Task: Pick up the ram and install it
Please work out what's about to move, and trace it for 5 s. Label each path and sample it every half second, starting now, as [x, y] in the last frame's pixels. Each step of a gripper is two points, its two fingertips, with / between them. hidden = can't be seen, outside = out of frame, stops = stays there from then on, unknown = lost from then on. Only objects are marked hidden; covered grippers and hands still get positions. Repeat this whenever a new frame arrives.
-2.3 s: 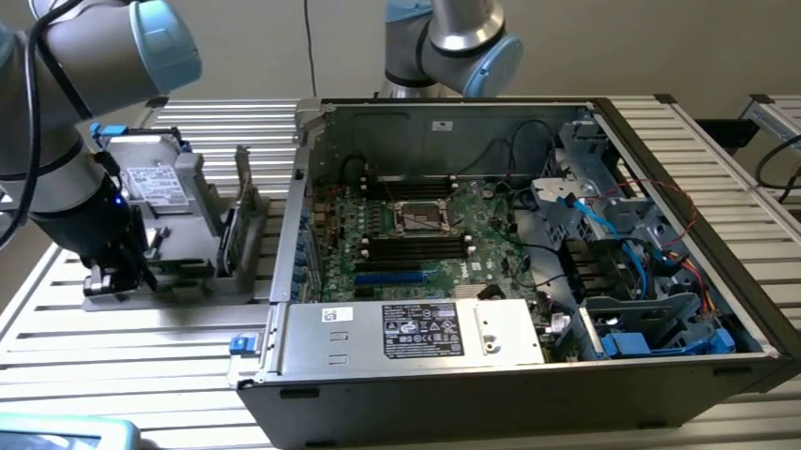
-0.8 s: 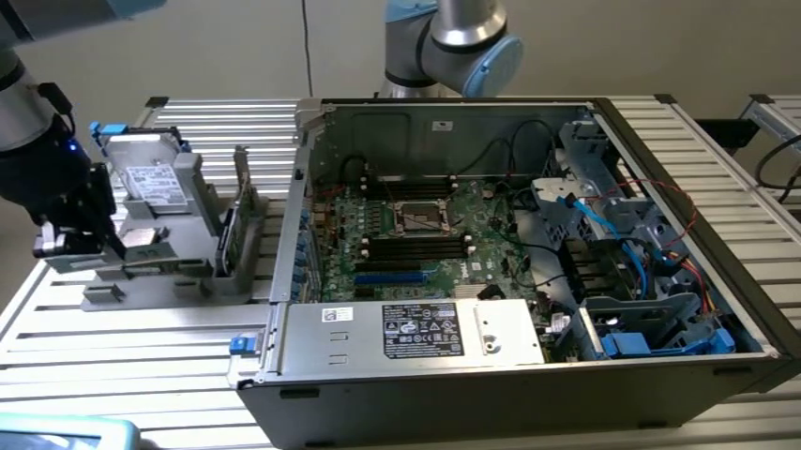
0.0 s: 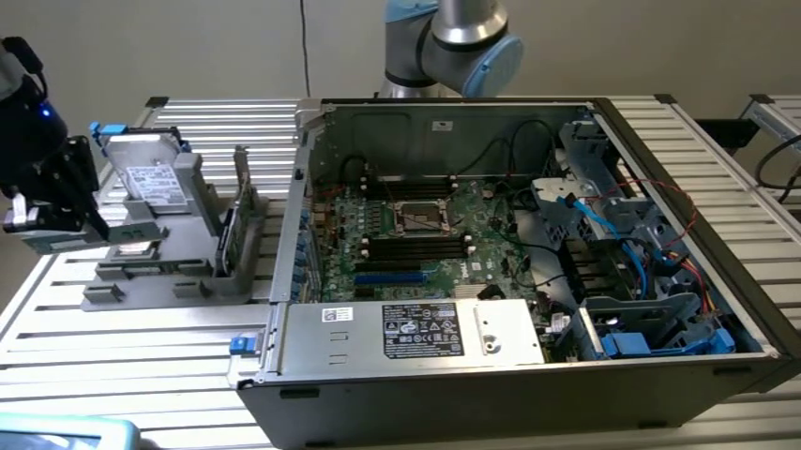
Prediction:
green RAM stick: [93, 238] [84, 224] [73, 210] [65, 196] [65, 183] [81, 172] [98, 161] [112, 152] [119, 148] [133, 147] [151, 148]
gripper: [103, 238]/[101, 241] [93, 226]/[92, 229] [82, 211]/[80, 214] [71, 195]/[69, 198] [74, 182]/[72, 185] [92, 171]/[90, 175] [107, 161]/[106, 165] [121, 152]/[120, 155] [127, 146]/[125, 149] [140, 148]/[139, 151] [159, 149]/[158, 153]

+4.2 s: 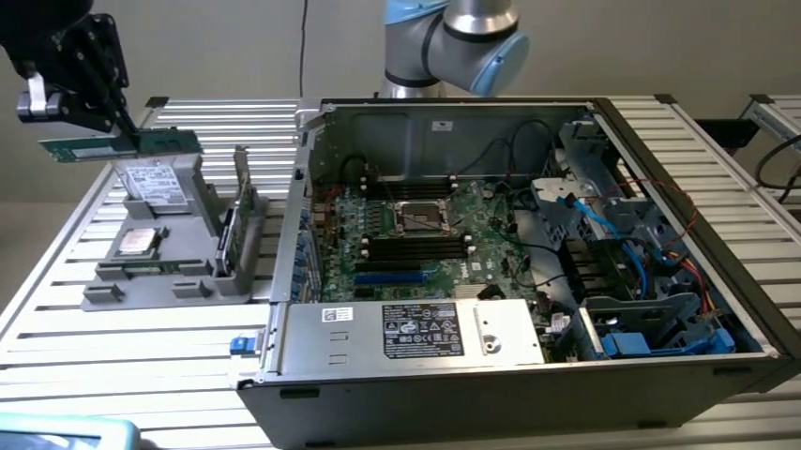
green RAM stick: [121, 146] [140, 148] [159, 149] [184, 149] [209, 149] [234, 147] [258, 148] [282, 151] [306, 153] [329, 156] [350, 159]
gripper: [131, 147]/[130, 151] [146, 148]/[145, 152] [168, 149]/[167, 153] [192, 151]/[191, 154] [217, 150]/[216, 153] [242, 146]/[241, 150] [264, 148]/[264, 152] [287, 153]/[287, 157] [311, 155]/[311, 159] [336, 157]/[336, 161] [358, 159]/[359, 163]

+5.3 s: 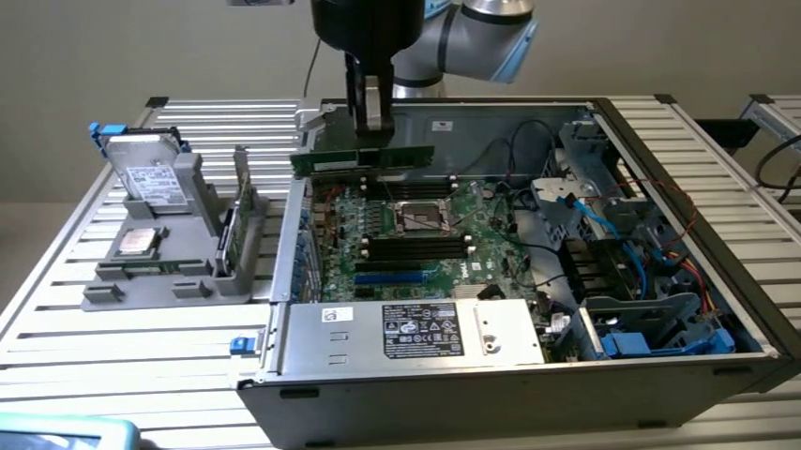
green RAM stick: [362, 161] [376, 167] [393, 172] [413, 177] [418, 183] [423, 189] [426, 194] [426, 194] stops
gripper: [367, 162]/[368, 166] [381, 167]/[381, 171] [401, 173]/[401, 177] [419, 179]/[419, 183] [428, 186]/[428, 189] [432, 192]/[432, 196] [433, 197]/[433, 201] [433, 196]/[433, 200] [432, 193]/[432, 196] stops

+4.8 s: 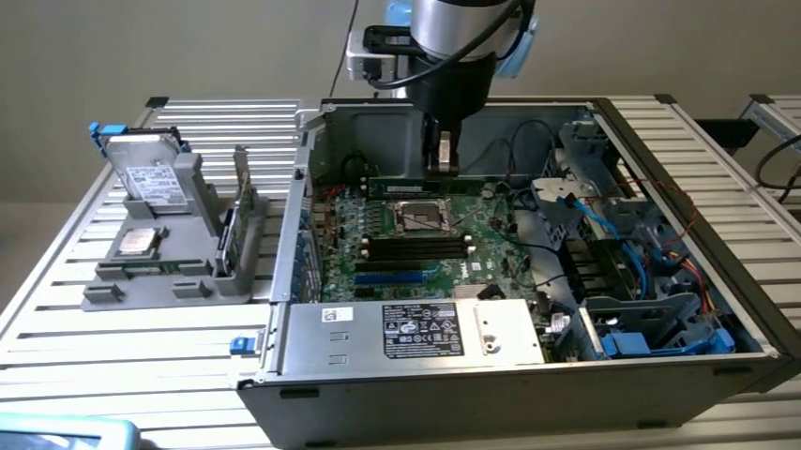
green RAM stick: [425, 188] [425, 188] [425, 189] [425, 190] [424, 195] [423, 200] [423, 206] [422, 211] [422, 216] [422, 221] [421, 226]
gripper: [431, 190]/[431, 193] [431, 191]/[431, 194] [431, 191]/[431, 194] [430, 192]/[430, 195] [429, 197]/[430, 200] [429, 203]/[429, 206] [428, 208]/[428, 211] [428, 213]/[428, 217] [427, 219]/[428, 222] [427, 224]/[427, 227] [427, 228]/[427, 232]

